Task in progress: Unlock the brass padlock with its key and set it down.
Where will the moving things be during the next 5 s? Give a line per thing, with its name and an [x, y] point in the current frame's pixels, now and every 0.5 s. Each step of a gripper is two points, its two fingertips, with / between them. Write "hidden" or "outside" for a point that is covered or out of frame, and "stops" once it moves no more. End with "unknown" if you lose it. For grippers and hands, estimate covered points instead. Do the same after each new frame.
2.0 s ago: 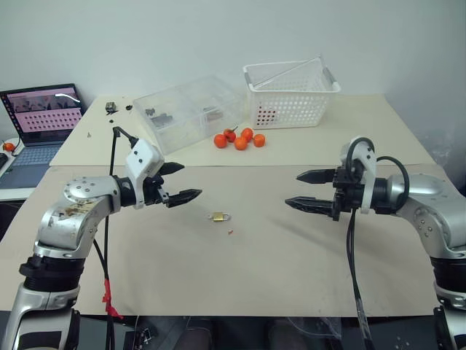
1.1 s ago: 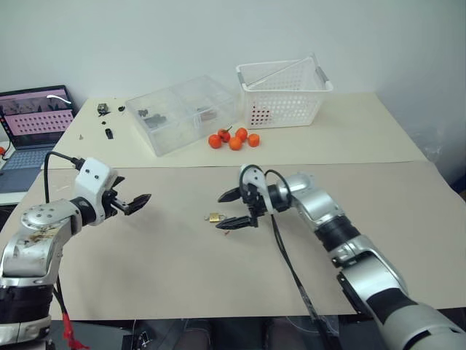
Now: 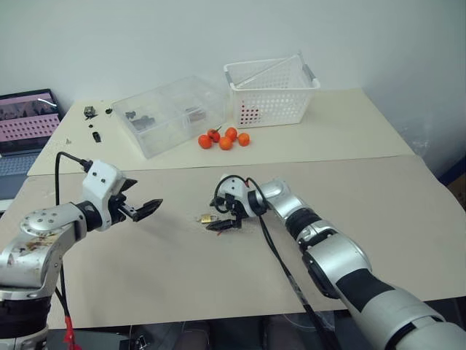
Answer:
brass padlock: [208, 218] [203, 217] [214, 220] [226, 223] [231, 225] [230, 225] [231, 225] [231, 225] [232, 225] [242, 207] [265, 211]
small silver key: [198, 219] [194, 217] [205, 220] [216, 223] [221, 225] [220, 225] [220, 225] [221, 225] [222, 225] [230, 207] [253, 211]
left gripper: [163, 199]/[138, 181] [166, 198]/[141, 179] [170, 196]/[146, 178] [174, 195]/[151, 176] [178, 195]/[156, 176] [179, 195]/[157, 176] [179, 195]/[157, 176] [179, 195]/[157, 176] [180, 196]/[157, 176] [199, 195]/[179, 177] [223, 190]/[213, 184]
right gripper: [205, 228]/[209, 205] [205, 222]/[205, 214] [216, 226]/[216, 215] [228, 231]/[227, 216] [234, 234]/[234, 217] [232, 233]/[232, 217] [225, 233]/[225, 215] [226, 235]/[226, 217] [226, 230]/[226, 221] [236, 212]/[236, 201] [259, 217]/[258, 205]

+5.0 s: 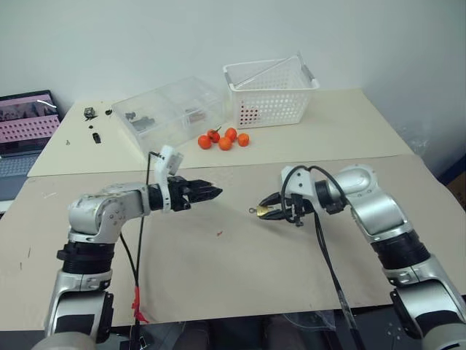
brass padlock: [265, 211] [269, 204] [269, 197] [269, 192] [271, 190] [270, 184] [270, 184] [271, 183] [271, 181] [269, 178] [272, 182]
small silver key: [253, 211] [258, 203] [257, 197] [258, 192] [258, 189] [258, 184] [259, 183] [259, 182] [260, 180] [258, 177] [259, 181]
left gripper: [223, 190]/[213, 184] [245, 190]/[239, 188] [254, 192]/[249, 191] [260, 191]/[256, 192] [250, 176]/[246, 178] [262, 181]/[258, 184] [262, 182]/[260, 183] [262, 181]/[261, 183] [263, 180]/[261, 180] [261, 176]/[259, 175] [265, 182]/[263, 183]
right gripper: [259, 217]/[258, 205] [264, 211]/[264, 198] [263, 204]/[264, 191] [262, 199]/[264, 187] [263, 196]/[265, 183] [263, 192]/[264, 178] [264, 191]/[265, 177] [264, 190]/[265, 176] [264, 188]/[265, 175] [262, 184]/[264, 171] [264, 189]/[265, 175]

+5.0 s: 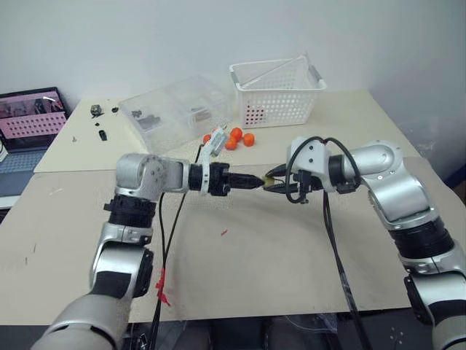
brass padlock: [272, 182] [272, 182] [273, 182] [274, 182] [275, 182] [275, 182] [275, 182] [275, 182] [277, 183] [261, 172] [266, 175]
left gripper: [265, 182]/[263, 183] [266, 167]/[257, 172] [271, 181]/[263, 184] [282, 166]/[272, 171] [272, 171]/[264, 176] [278, 176]/[269, 180] [280, 180]/[273, 182] [278, 181]/[275, 183] [279, 181]/[275, 183] [262, 171]/[260, 174] [267, 174]/[264, 176]
right gripper: [264, 189]/[265, 175] [265, 190]/[266, 176] [266, 190]/[267, 176] [267, 190]/[268, 176] [268, 190]/[269, 176] [267, 190]/[269, 176] [267, 189]/[269, 176] [267, 191]/[269, 174] [265, 200]/[269, 168] [290, 195]/[296, 178] [277, 180]/[277, 178]

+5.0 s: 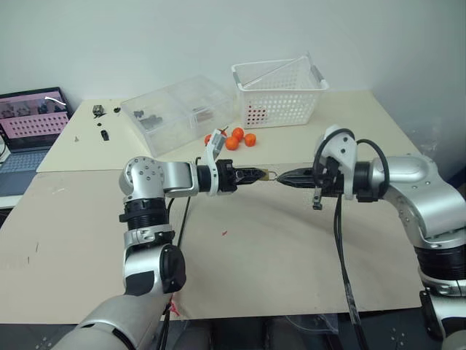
right gripper: [277, 180]/[277, 178] [272, 182]/[273, 179] [275, 182]/[275, 180] [275, 186]/[275, 183] [275, 189]/[275, 187] [273, 187]/[274, 185] [274, 181]/[275, 179] [267, 182]/[267, 180] [265, 179]/[266, 177] [266, 175]/[266, 173] [272, 171]/[273, 169]

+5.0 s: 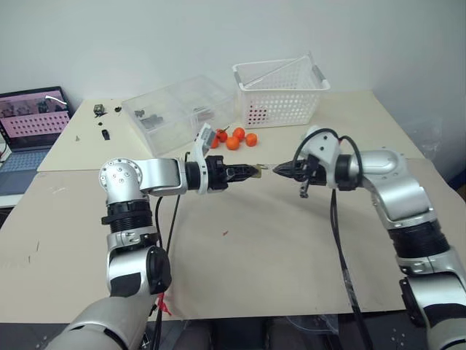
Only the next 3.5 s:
brass padlock: [258, 171] [230, 185] [232, 211] [232, 222] [232, 234] [228, 238] [231, 238] [232, 238]
left gripper: [258, 170]/[256, 173] [231, 184]/[229, 187] [234, 209]/[232, 212] [235, 221]/[232, 224] [237, 233]/[233, 235] [226, 226]/[208, 233] [188, 219]/[178, 209] [187, 219]/[175, 191]
right gripper: [272, 171]/[273, 169] [281, 178]/[282, 176] [262, 203]/[269, 171] [262, 203]/[270, 170] [262, 202]/[271, 169] [263, 201]/[273, 168] [273, 211]/[282, 181] [284, 224]/[292, 195]

